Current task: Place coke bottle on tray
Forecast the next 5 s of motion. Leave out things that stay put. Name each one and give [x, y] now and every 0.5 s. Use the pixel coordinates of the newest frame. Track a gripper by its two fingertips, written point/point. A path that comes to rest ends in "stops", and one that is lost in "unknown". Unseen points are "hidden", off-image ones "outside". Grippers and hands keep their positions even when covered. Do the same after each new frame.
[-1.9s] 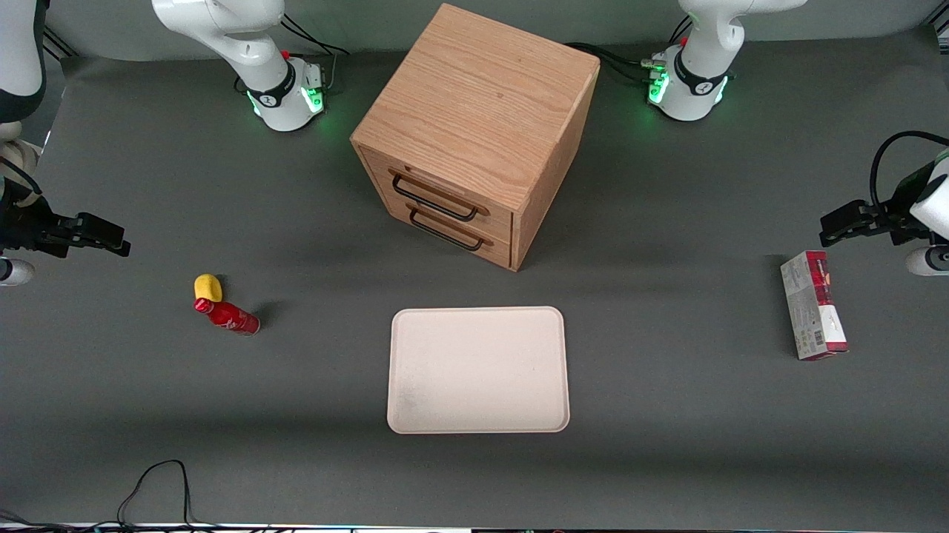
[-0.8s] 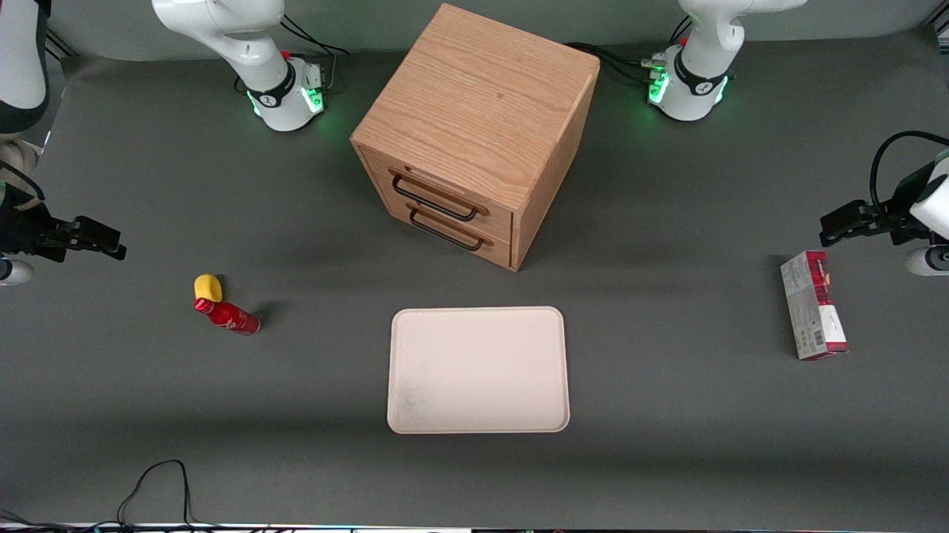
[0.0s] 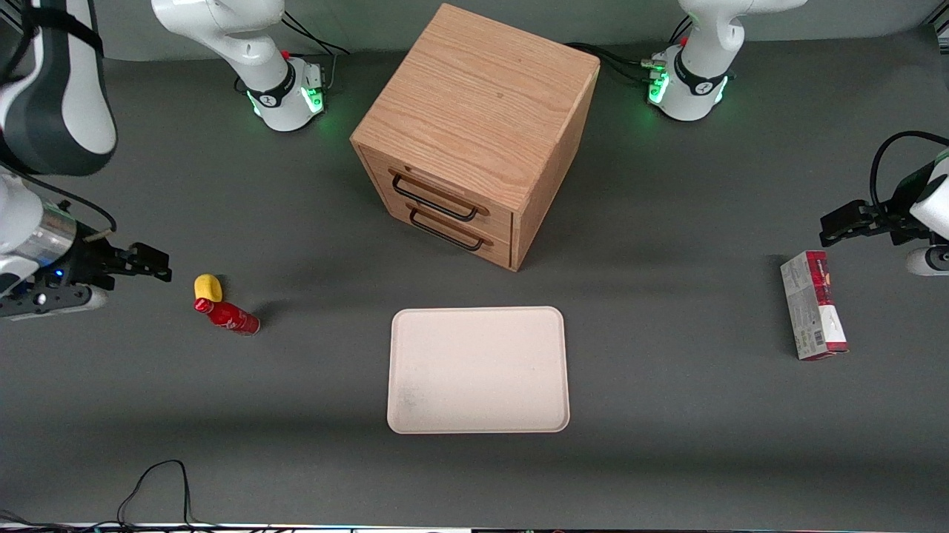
red coke bottle: [228, 317] [228, 317] [228, 317] [228, 317] [228, 317] [223, 318] [199, 311] [165, 299] [240, 324] [349, 334] [377, 339]
gripper: [116, 286]/[168, 278] [159, 308]/[205, 301] [177, 308]/[220, 302] [184, 311]/[227, 305] [193, 311]/[222, 307] [201, 311]/[216, 309] [138, 295]/[155, 292] [82, 270]/[103, 264] [198, 320]/[217, 310] [344, 314]/[360, 302] [363, 341]/[379, 330]

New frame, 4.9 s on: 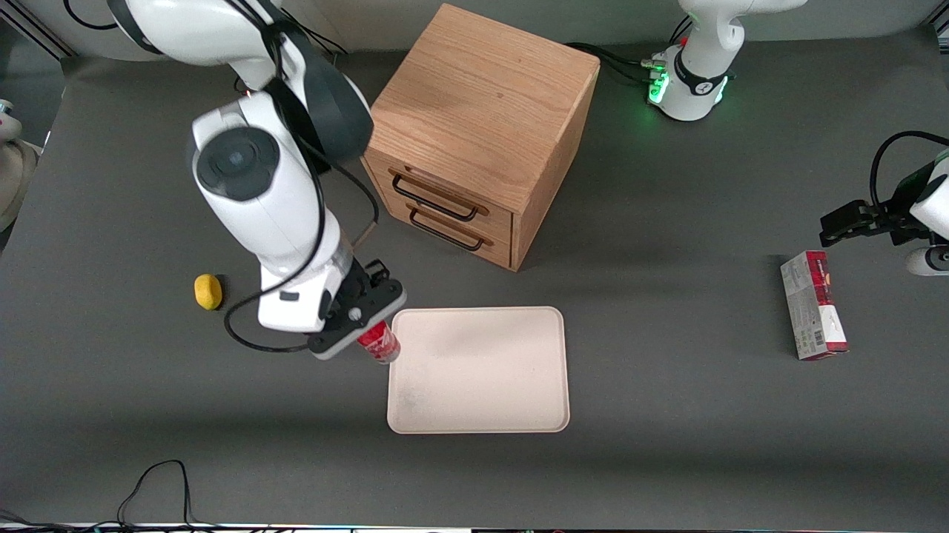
red coke bottle: [377, 339] hidden hidden hidden hidden [402, 382] stops
gripper: [354, 327]/[371, 315] [386, 373]/[400, 363] [392, 378]/[405, 368] [378, 387]/[415, 359] [348, 365]/[394, 333] [246, 312]/[305, 282] [117, 287]/[179, 271] [75, 257]/[136, 247] [59, 251]/[119, 244] stops

